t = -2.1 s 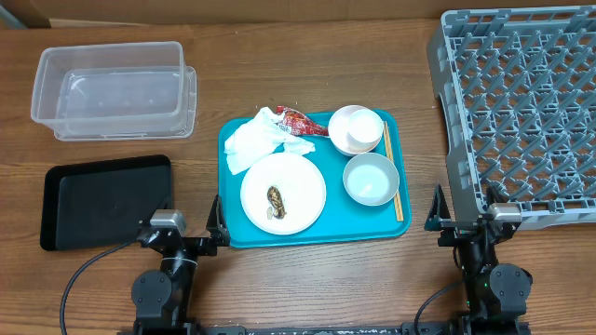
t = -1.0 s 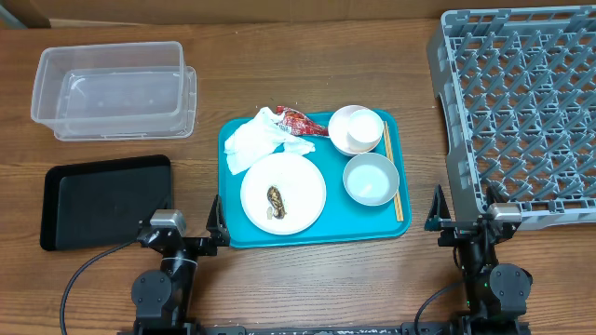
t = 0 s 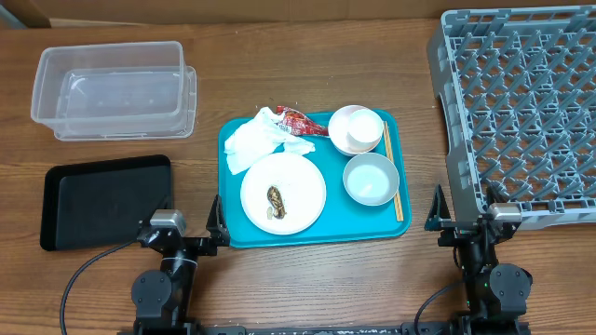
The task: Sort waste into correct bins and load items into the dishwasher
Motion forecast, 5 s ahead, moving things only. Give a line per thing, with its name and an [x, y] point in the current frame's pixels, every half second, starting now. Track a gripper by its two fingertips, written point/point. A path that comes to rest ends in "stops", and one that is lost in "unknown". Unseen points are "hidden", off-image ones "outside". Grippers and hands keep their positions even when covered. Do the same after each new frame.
large white plate: [283, 194] [283, 194] [283, 194] [283, 194] [283, 194] [283, 194] [283, 194] [283, 194] [279, 194] [273, 194] [266, 194]
brown food scrap: [276, 202] [276, 202] [276, 202] [276, 202] [276, 202] hidden hidden [276, 202] [271, 202] [264, 203] [256, 204]
white rice: [281, 191] [281, 191] [281, 191] [281, 191] [281, 191] [281, 191] [281, 191] [281, 191] [277, 191] [271, 191] [264, 192]
robot's left gripper: [170, 197]/[217, 196] [199, 198]/[234, 202] [216, 196]/[244, 211] [208, 157]/[249, 161] [285, 177]/[331, 194] [304, 198]/[336, 215] [309, 216]/[329, 226] [312, 215]/[328, 222] [316, 212]/[327, 216] [316, 213]/[317, 213] [304, 215]/[304, 215]

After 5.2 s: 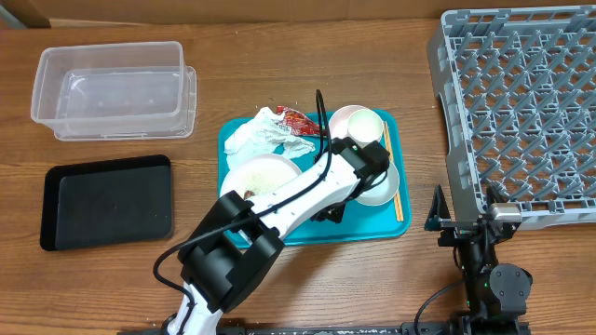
large white plate: [264, 195] [249, 182] [190, 166] [136, 165] [129, 172] [132, 172] [129, 171] [120, 167] [110, 165] [168, 162] [226, 165]
brown food scrap: [253, 205] [240, 197] hidden [132, 198] [135, 203] [134, 203] [115, 217] stops
white rice: [262, 192] [248, 183] [189, 171] [141, 174] [132, 186] [130, 193] [125, 204] stops
robot's left gripper: [303, 210]/[303, 210] [294, 199]/[295, 199] [234, 161]/[234, 161] [178, 148]/[179, 148] [164, 149]/[164, 149] [149, 146]/[149, 146] [132, 146]/[132, 146] [107, 148]/[107, 148] [96, 148]/[96, 148] [109, 146]/[109, 146] [251, 162]/[251, 162]

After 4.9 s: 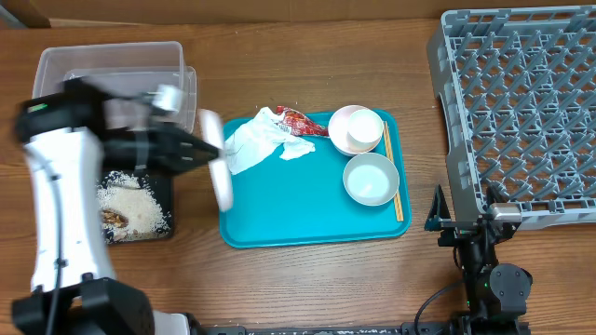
large white plate: [215, 159] [268, 189] [271, 194] [274, 200] stops
small crumpled white napkin: [292, 144] hidden hidden [292, 144] [292, 144] [292, 144] [289, 136] [284, 126] [175, 60] [111, 34] [112, 68]
robot's left gripper: [223, 154]/[223, 154] [309, 194]/[309, 194] [314, 211]/[315, 211] [296, 206]/[329, 213] [259, 128]/[292, 120] [273, 143]/[298, 131] [291, 157]/[291, 157] [282, 125]/[282, 125] [210, 82]/[210, 82] [113, 74]/[122, 64] [142, 100]/[173, 72]

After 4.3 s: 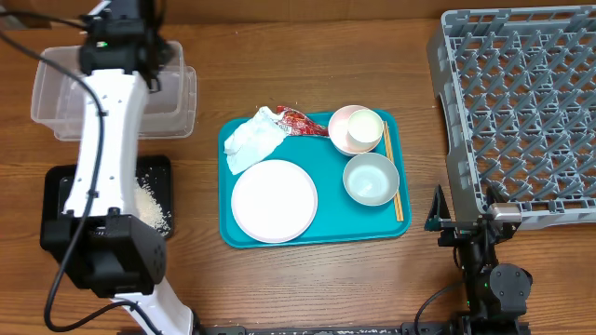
small crumpled white napkin: [110, 20] [112, 54] [113, 88] [115, 109] stops
large white napkin: [254, 140] [254, 140] [254, 140] [254, 140] [245, 112] [233, 73] [142, 48] [143, 94] stops
robot's left gripper: [141, 63]/[142, 62] [115, 104]/[142, 74] [212, 100]/[248, 84] [233, 118]/[271, 120] [249, 139]/[251, 139] [216, 64]/[216, 64] [109, 51]/[128, 37] [123, 79]/[150, 58] [244, 84]/[276, 57] [292, 120]/[316, 98] [291, 126]/[309, 108]

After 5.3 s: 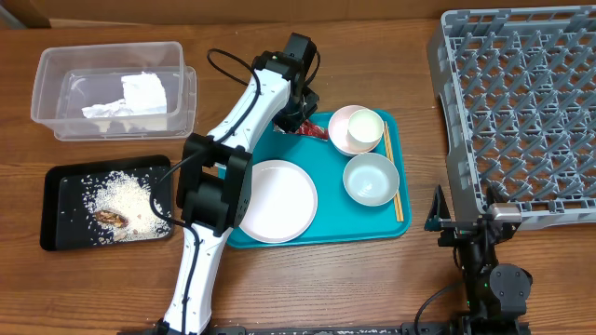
red wrapper: [301, 127] [290, 92] [246, 92] [194, 101] [142, 111] stops
robot's left gripper: [298, 125]/[304, 118] [288, 85]/[288, 85] [172, 42]/[173, 40] [104, 91]/[121, 48] [117, 92]/[128, 47] [75, 126]/[81, 80] [6, 128]/[3, 68] [8, 132]/[5, 74] stops
robot's right gripper: [438, 187]/[488, 187] [438, 187]/[488, 187] [438, 187]/[488, 187] [438, 187]/[487, 187] [438, 187]/[488, 187] [438, 187]/[488, 187] [419, 193]/[461, 182] [409, 230]/[413, 200] [416, 194]/[443, 194] [340, 203]/[384, 197] [322, 182]/[366, 173]

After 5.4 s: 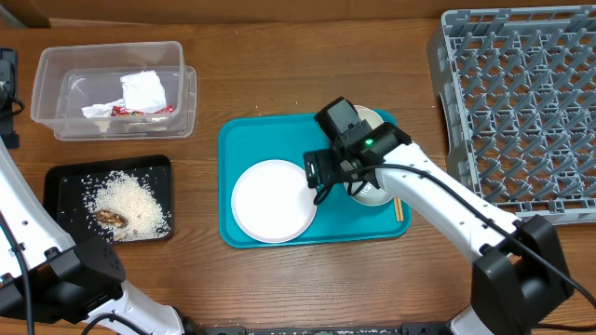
light grey bowl: [371, 179] [372, 179] [380, 171] [398, 153] [448, 129] [593, 92] hidden hidden hidden hidden hidden
robot's right gripper: [312, 176]/[355, 168] [332, 195]/[358, 193] [343, 198]/[352, 198] [352, 199]/[352, 199] [415, 103]/[415, 103] outside outside outside outside outside outside

